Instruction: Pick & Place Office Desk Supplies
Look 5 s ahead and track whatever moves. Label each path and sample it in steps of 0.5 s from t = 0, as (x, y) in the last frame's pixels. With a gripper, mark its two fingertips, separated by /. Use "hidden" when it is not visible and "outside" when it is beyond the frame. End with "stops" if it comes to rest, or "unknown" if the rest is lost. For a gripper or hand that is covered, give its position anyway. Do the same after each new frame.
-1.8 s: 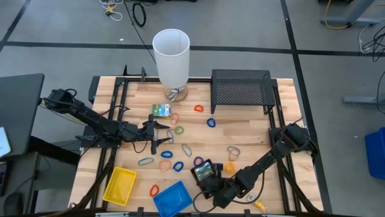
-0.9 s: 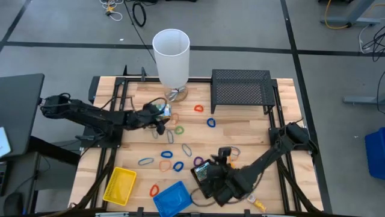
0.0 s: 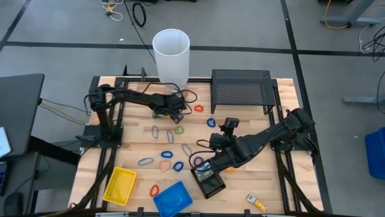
blue-green crayon box: (161, 110) (161, 110) (163, 110) (167, 115) (171, 121) (176, 127) (184, 130) (189, 135) (190, 137) (193, 137) (195, 141)
robot's left gripper: (168, 106)/(174, 112) (167, 107)/(171, 110) (169, 109)/(169, 110) (176, 112)/(176, 112) (174, 111)/(174, 111) (180, 120)/(180, 120) (189, 127)/(189, 128) (194, 132)/(194, 132) (195, 135)/(195, 135) stops
robot's right gripper: (217, 133)/(220, 125) (218, 134)/(220, 126) (218, 134)/(220, 126) (214, 135)/(216, 128) (200, 153)/(200, 144) (215, 150)/(215, 141) (213, 141)/(212, 132) (210, 139)/(208, 129) (200, 139)/(198, 129) (200, 141)/(198, 131) (197, 143)/(194, 134)

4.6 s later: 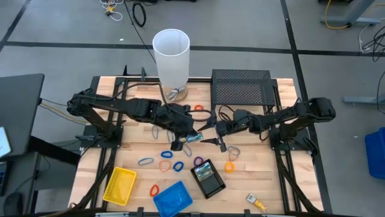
blue-green crayon box: (193, 137) (195, 142) (197, 146) (199, 153) (205, 171) (209, 183) (209, 185) (207, 182) (209, 181) stops
robot's left gripper: (197, 135)/(197, 135) (198, 135)/(198, 135) (198, 135)/(198, 136) (183, 134)/(182, 136) (181, 146)/(181, 148) (180, 149)/(179, 151) (179, 152)/(179, 154) stops
robot's right gripper: (200, 141)/(197, 131) (197, 143)/(194, 135) (197, 147)/(195, 142) (200, 154)/(197, 150) (208, 176)/(205, 172) (213, 186)/(211, 181) (213, 186)/(211, 182) (209, 183)/(208, 179) (209, 183)/(207, 175) (208, 184)/(205, 175) (212, 185)/(210, 176)

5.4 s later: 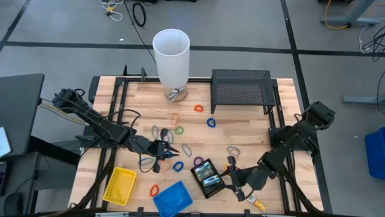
yellow glue bottle: (257, 203) (257, 203) hidden hidden hidden hidden hidden (233, 195) (227, 189) (220, 186) (217, 187)
robot's right gripper: (219, 186)/(217, 177) (239, 196)/(239, 188) (255, 204)/(256, 198) (260, 205)/(262, 198) (255, 208)/(257, 199) (255, 202)/(257, 196) (249, 205)/(249, 202) (230, 198)/(230, 195) (219, 194)/(220, 190) (211, 181)/(211, 178) (210, 184)/(211, 181)

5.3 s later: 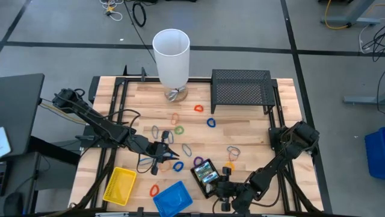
blue-green crayon box: (210, 178) (211, 179) (211, 180) (211, 180) (210, 179) (211, 171) (214, 159) (217, 147) (224, 118) (237, 94) (251, 87)
green printed crayon box: (204, 172) (204, 172) (204, 172) (204, 172) (203, 170) (206, 161) (212, 149) (215, 137) (225, 109) (238, 86) (252, 80)
yellow glue bottle: (215, 188) (213, 188) (213, 188) (213, 188) (213, 187) (213, 179) (215, 166) (218, 153) (224, 125) (236, 103) (249, 95)
black plastic basket: (208, 179) (208, 179) (208, 179) (208, 179) (208, 178) (209, 169) (213, 156) (216, 142) (224, 114) (237, 93) (251, 87)
robot's right gripper: (209, 192)/(210, 183) (217, 196)/(216, 187) (224, 195)/(222, 186) (223, 192)/(219, 184) (219, 188)/(216, 182) (218, 181)/(218, 180) (218, 168)/(218, 168) (222, 154)/(222, 154) (228, 127)/(228, 127) (240, 109)/(240, 109) (254, 103)/(254, 103)

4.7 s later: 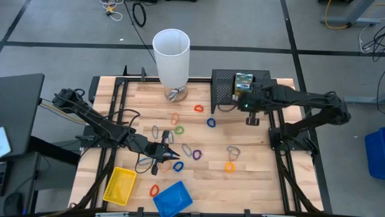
blue-green crayon box: (243, 87) (256, 87) (261, 84) (264, 83) (265, 83) stops
green printed crayon box: (244, 80) (257, 80) (263, 77) (266, 76) (267, 77) stops
yellow glue bottle: (242, 96) (254, 95) (259, 94) (262, 94) stops
black plastic basket: (243, 87) (256, 87) (261, 86) (264, 85) stops
robot's right gripper: (246, 104)/(246, 104) (258, 104)/(258, 104) (267, 102)/(267, 102) (268, 101)/(268, 101) (267, 102)/(267, 102) (268, 104)/(268, 102) (268, 105)/(269, 101) (267, 106)/(269, 100) (267, 107)/(269, 99) (265, 105)/(267, 97) (249, 113)/(249, 105)

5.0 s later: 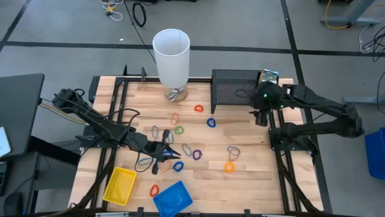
blue plastic basket: (173, 200) (173, 200) (173, 200) (173, 200) (173, 200) (174, 199) (181, 195) (187, 192) (193, 188) (198, 183) (202, 180)
robot's left gripper: (181, 156)/(181, 158) (181, 153)/(181, 156) (179, 150)/(178, 153) (179, 145)/(179, 147) (181, 142)/(181, 144) (181, 138)/(181, 141) (180, 137)/(180, 139) (180, 137)/(180, 139) (180, 137)/(180, 140) (180, 138)/(180, 140) (179, 140)/(179, 143)
robot's right gripper: (249, 113)/(249, 105) (219, 146)/(216, 137) (205, 160)/(202, 152) (199, 177)/(196, 172) (187, 192)/(186, 192) (186, 198)/(186, 198) (187, 198)/(187, 198) (194, 191)/(194, 191) (195, 183)/(195, 183) (199, 188)/(199, 188) (214, 166)/(214, 166)

